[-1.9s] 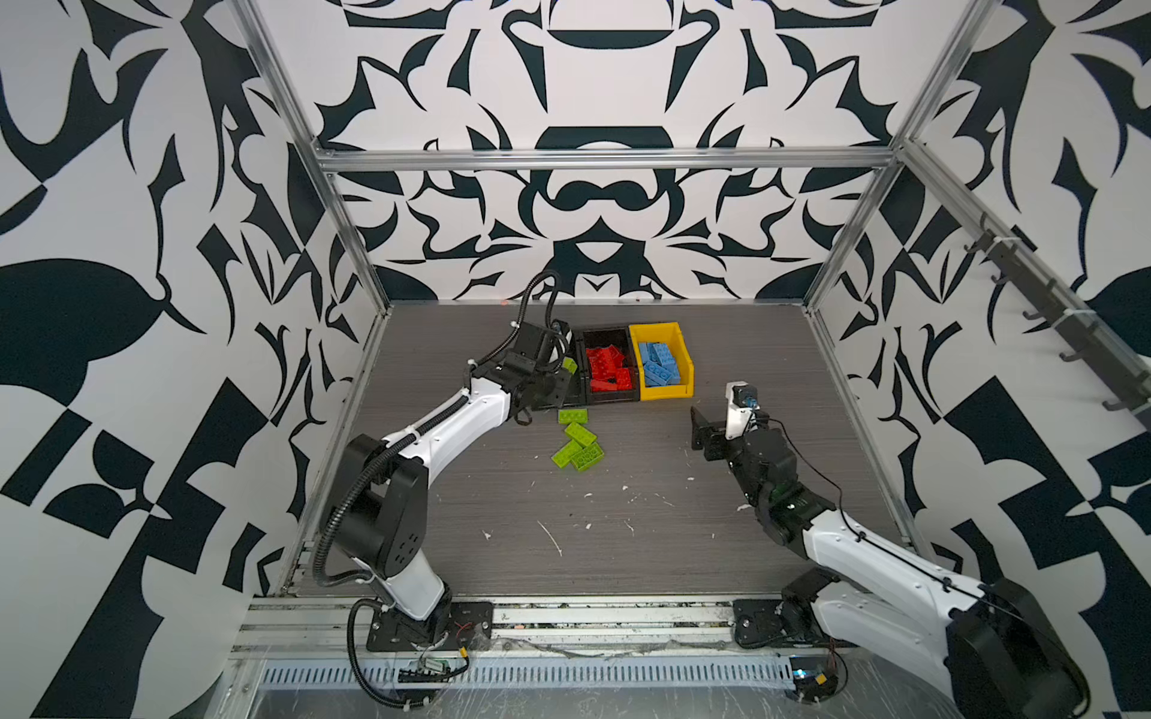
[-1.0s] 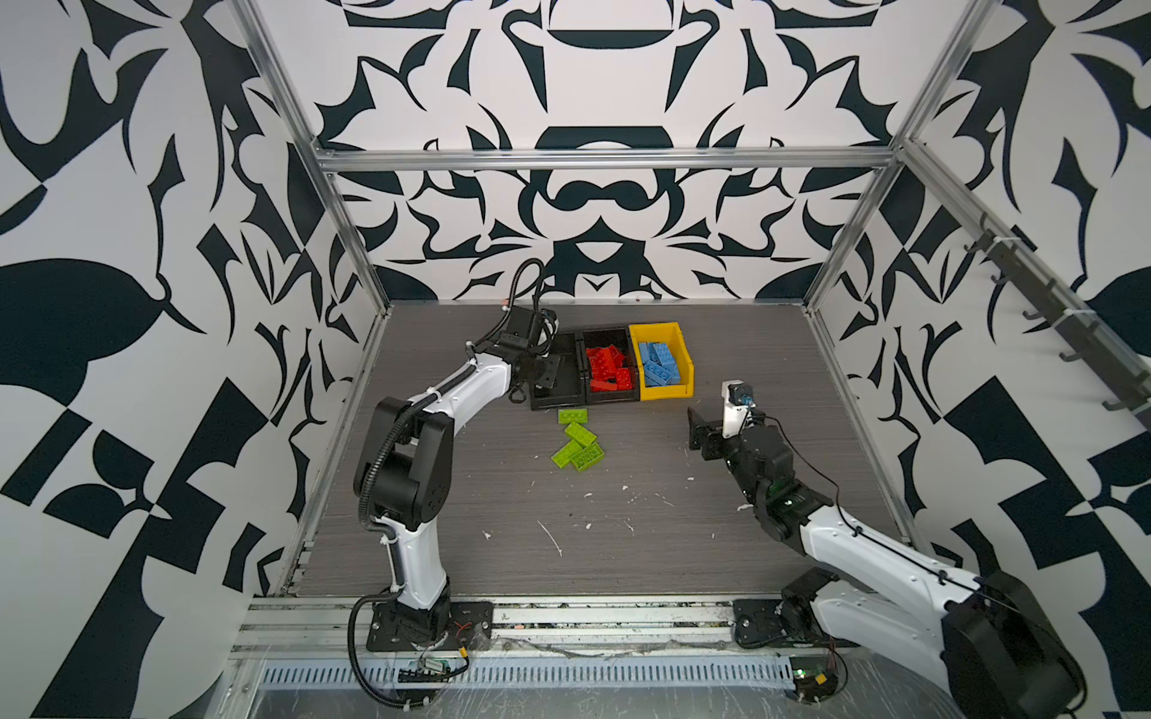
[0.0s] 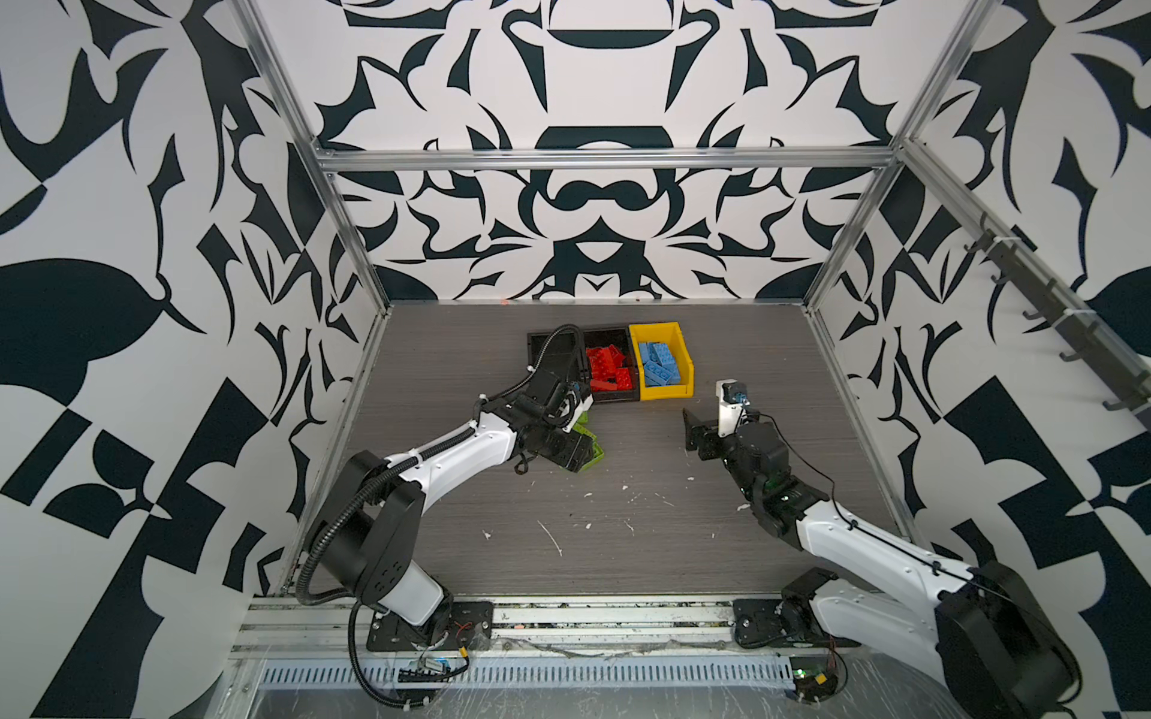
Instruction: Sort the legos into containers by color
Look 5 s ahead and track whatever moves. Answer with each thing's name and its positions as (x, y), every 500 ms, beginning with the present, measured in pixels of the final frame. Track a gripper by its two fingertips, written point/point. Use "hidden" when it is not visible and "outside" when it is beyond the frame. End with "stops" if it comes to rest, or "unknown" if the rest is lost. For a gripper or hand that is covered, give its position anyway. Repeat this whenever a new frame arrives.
green lego brick: (588, 457) hidden hidden hidden (585, 443) (576, 409) (568, 375) (561, 353) (561, 365) (567, 383) hidden
robot's left gripper: (564, 442)/(590, 456) (577, 452)/(602, 467) (576, 454)/(601, 470) (583, 458)/(601, 471) (584, 460)/(594, 467) (586, 451)/(595, 458) (563, 389)/(574, 394) (550, 363)/(560, 366) (546, 360)/(565, 367) (540, 363)/(565, 373) (551, 419)/(578, 434)

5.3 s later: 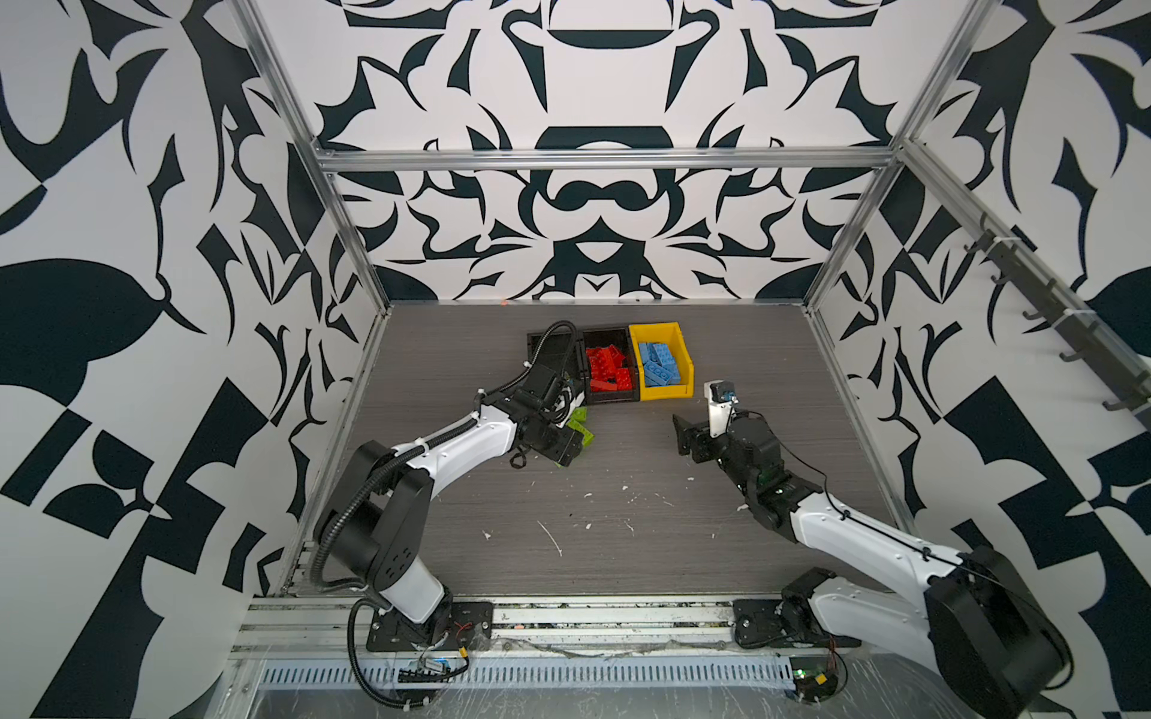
robot's left gripper: (551, 435)/(578, 450) (547, 446)/(573, 460) (553, 446)/(572, 458) (554, 448)/(568, 456) (557, 424)/(570, 432) (554, 352)/(567, 358) (549, 358)/(568, 366) (534, 366)/(564, 374) (553, 428)/(588, 430) (559, 436)/(593, 436) (566, 428)/(600, 430)

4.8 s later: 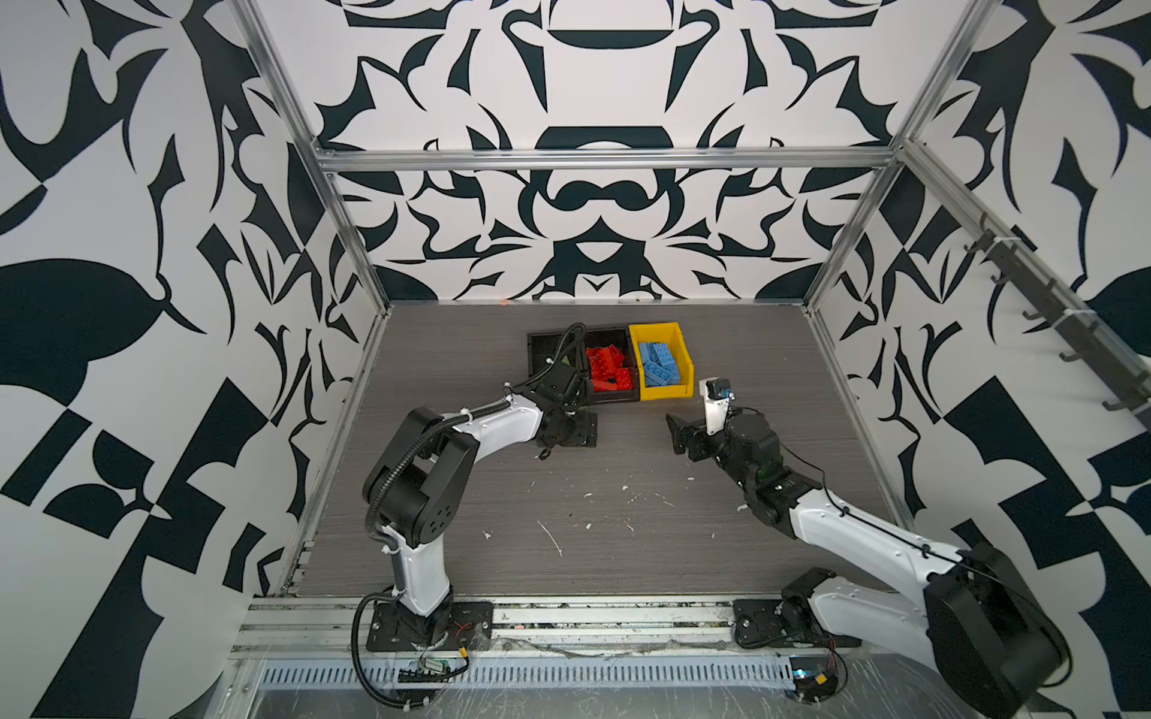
green lego brick: hidden (577, 431) hidden hidden hidden hidden (565, 352) hidden (567, 372) stops
robot's left gripper: (561, 434)/(595, 435) (570, 427)/(599, 429) (572, 432)/(594, 437) (566, 433)/(580, 437) (557, 438)/(571, 441) (544, 422)/(558, 425) (553, 365)/(566, 368) (546, 370)/(565, 374) (530, 368)/(562, 372) (521, 421)/(555, 421) (523, 427)/(563, 426)
robot's right gripper: (667, 417)/(706, 406) (666, 417)/(705, 407) (666, 417)/(704, 407) (665, 417)/(704, 406) (665, 417)/(703, 407) (664, 419)/(702, 408) (663, 417)/(702, 407) (658, 421)/(695, 410) (629, 420)/(646, 414) (601, 420)/(612, 416) (588, 405)/(600, 402)

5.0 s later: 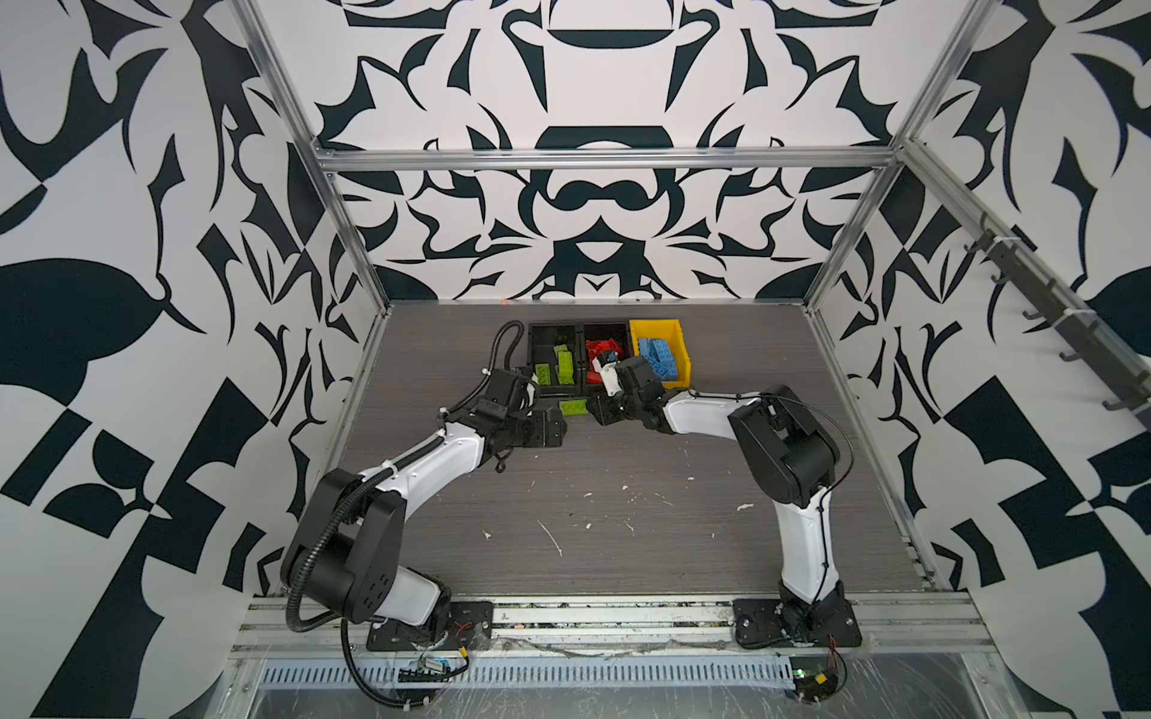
green lego brick: (574, 408) (574, 408) hidden hidden hidden hidden (563, 410) hidden hidden hidden (567, 358)
robot's left gripper: (523, 427)/(564, 426) (539, 422)/(579, 422) (552, 409)/(592, 410) (552, 404)/(590, 407) (552, 404)/(583, 405) (541, 411)/(573, 413) (531, 372)/(571, 374) (541, 397)/(580, 410) (542, 399)/(579, 412) (547, 401)/(573, 410) (544, 377)/(571, 386)
robot's right gripper: (587, 405)/(599, 402) (613, 397)/(638, 390) (660, 399)/(692, 395) (659, 407)/(690, 401) stops

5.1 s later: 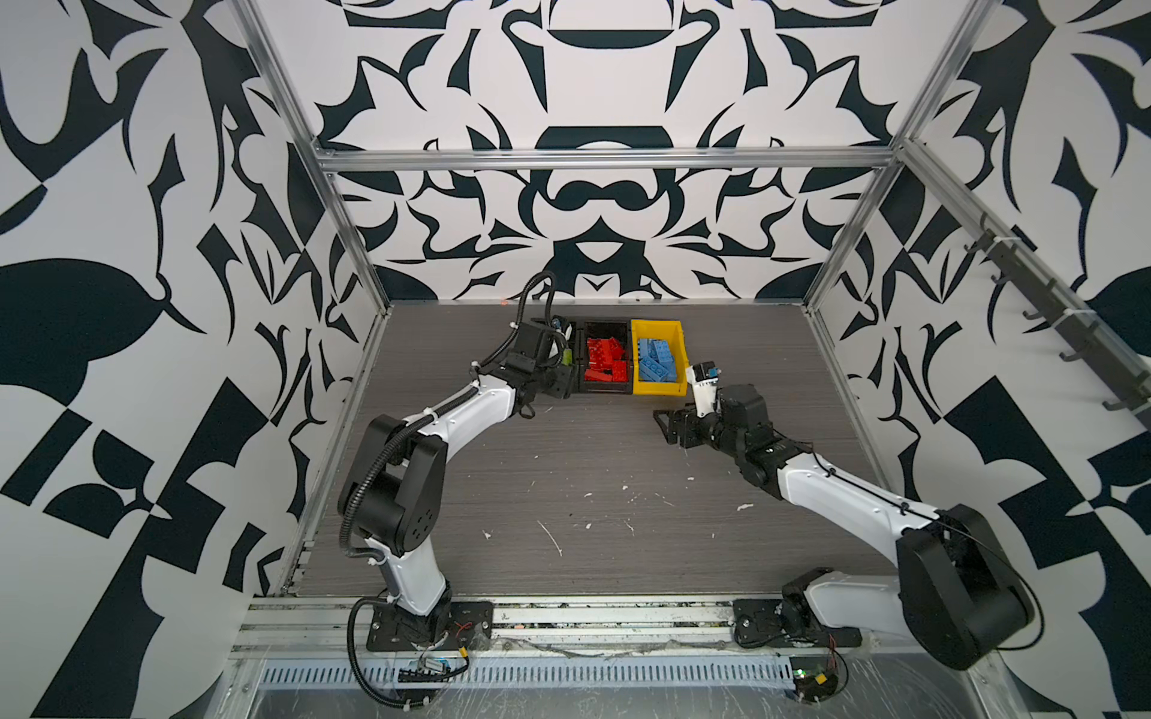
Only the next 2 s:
robot's left gripper: (546, 363)/(572, 372) (536, 334)/(568, 343) (495, 344)/(537, 350) (416, 424)/(462, 416) (427, 415)/(471, 409)
robot's right gripper: (654, 414)/(685, 408) (655, 414)/(685, 407) (678, 397)/(715, 393) (748, 411)/(794, 420) (729, 420)/(774, 424)

